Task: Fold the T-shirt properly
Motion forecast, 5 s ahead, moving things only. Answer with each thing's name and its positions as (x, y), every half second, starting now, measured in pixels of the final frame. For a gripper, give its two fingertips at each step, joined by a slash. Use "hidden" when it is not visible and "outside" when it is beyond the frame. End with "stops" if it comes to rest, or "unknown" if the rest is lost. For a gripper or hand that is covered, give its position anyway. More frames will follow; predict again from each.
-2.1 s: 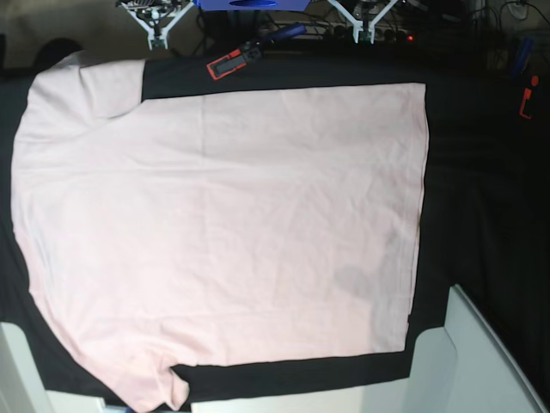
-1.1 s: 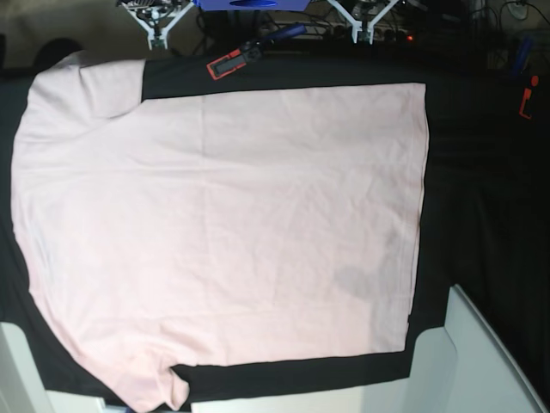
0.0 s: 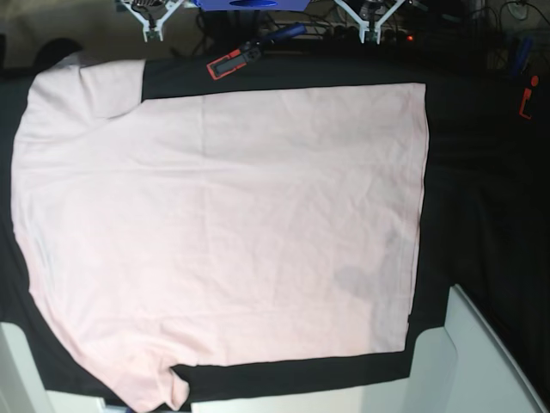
robot's left gripper: (358, 2)/(357, 2) (360, 2)/(359, 2) (377, 10)/(377, 10) (424, 26)/(423, 26) (448, 66)/(447, 66) (460, 91)/(443, 91) (455, 91)/(438, 90) (465, 97)/(449, 99) stops
robot's right gripper: outside (165, 5)/(160, 5) (133, 5)/(133, 5) (72, 27)/(72, 27) (34, 96)/(34, 96) (27, 128)/(11, 122) (38, 120)/(16, 116) (35, 119)/(6, 107) (44, 124)/(14, 108) (42, 112)/(19, 91) (64, 114)/(47, 101)

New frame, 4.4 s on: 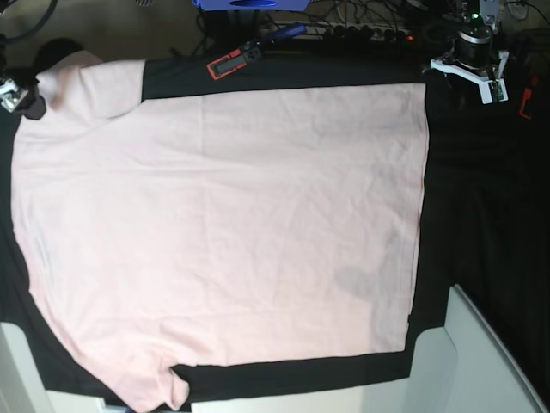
pale pink T-shirt: (211, 224) (212, 224) (212, 224) (212, 225) (212, 225) (212, 225) (214, 224) (215, 222) (214, 227) (212, 246) (210, 257)
robot's left gripper: (466, 97)/(451, 99) (466, 96)/(451, 99) (470, 101)/(446, 105) (429, 99)/(405, 103) (429, 97)/(407, 103) (397, 102)/(382, 104) (387, 100)/(385, 101) (418, 102)/(417, 102) (412, 119)/(411, 119) (420, 155)/(419, 155) (421, 181)/(420, 182)
robot's right gripper: (41, 113)/(18, 93) (62, 114)/(45, 101) (64, 98)/(59, 95) (66, 93)/(65, 93) (66, 93)/(65, 93) (66, 93)/(65, 93) (66, 93)/(65, 93) (40, 108)/(39, 108) (25, 146)/(25, 145) (32, 179)/(31, 179) (40, 201)/(40, 201)

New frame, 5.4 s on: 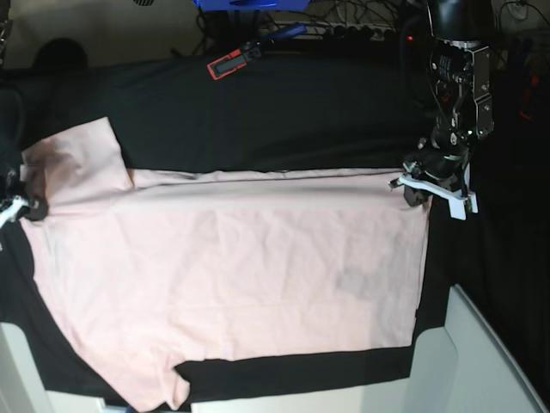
robot's left gripper: (404, 196)/(402, 197) (398, 201)/(397, 202) (460, 235)/(440, 246) (459, 157)/(438, 164) (458, 141)/(437, 148) (457, 137)/(436, 144) (457, 138)/(436, 144) (456, 137)/(436, 144) (455, 131)/(434, 138) (454, 130)/(433, 136) (450, 115)/(429, 121)
robot's right gripper: (44, 214)/(44, 214) (47, 242)/(34, 236) (36, 208)/(21, 200) (39, 175)/(24, 163) (41, 173)/(27, 161) (41, 170)/(30, 160) (45, 161)/(44, 160) (41, 190)/(39, 189) (41, 231)/(39, 230) (91, 257)/(89, 256) (91, 299)/(90, 298)

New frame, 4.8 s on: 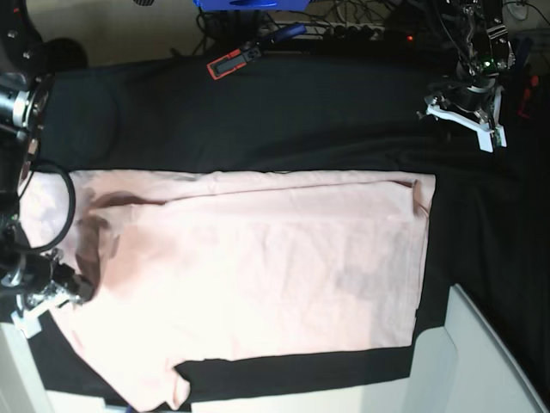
robot's right gripper: (91, 292)/(90, 291) (83, 309)/(82, 308) (79, 326)/(65, 308) (110, 229)/(95, 221) (159, 229)/(132, 226) (157, 250)/(138, 232) (161, 250)/(144, 230) (159, 241)/(142, 221) (170, 238)/(158, 225) (162, 240)/(162, 239) (167, 253)/(166, 253)

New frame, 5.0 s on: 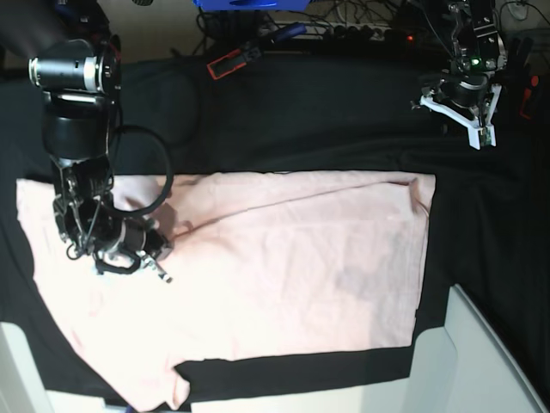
robot's left gripper: (455, 119)/(433, 123) (453, 120)/(431, 123) (453, 120)/(431, 124) (453, 120)/(431, 124) (416, 153)/(389, 160) (404, 184)/(383, 199) (390, 182)/(373, 199) (384, 177)/(367, 195) (386, 188)/(370, 205) (384, 187)/(368, 206) (389, 204)/(374, 223)
robot's right gripper: (167, 253)/(166, 253) (158, 270)/(157, 269) (165, 241)/(164, 240) (177, 252)/(156, 222) (157, 233)/(138, 214) (150, 226)/(131, 207) stops

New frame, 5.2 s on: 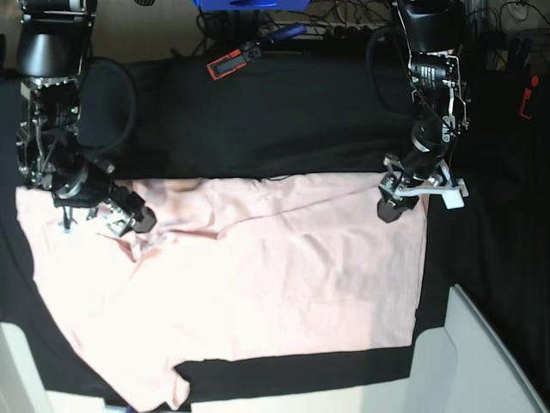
robot's left gripper: (386, 202)/(376, 215) (383, 211)/(383, 212) (379, 232)/(379, 232) (391, 254)/(391, 255) (391, 243)/(391, 243) (405, 242)/(398, 255) (431, 194)/(410, 205) (429, 171)/(409, 182) (429, 163)/(408, 174) (418, 151)/(398, 162) (427, 160)/(406, 185)
robot's right gripper: (150, 225)/(131, 206) (154, 216)/(136, 198) (149, 211)/(130, 196) (151, 212)/(131, 197) (150, 212)/(130, 197) (126, 227)/(104, 216) (74, 208)/(56, 191) (55, 198)/(41, 170) (41, 212)/(30, 182) (51, 215)/(42, 194) (52, 213)/(44, 194)

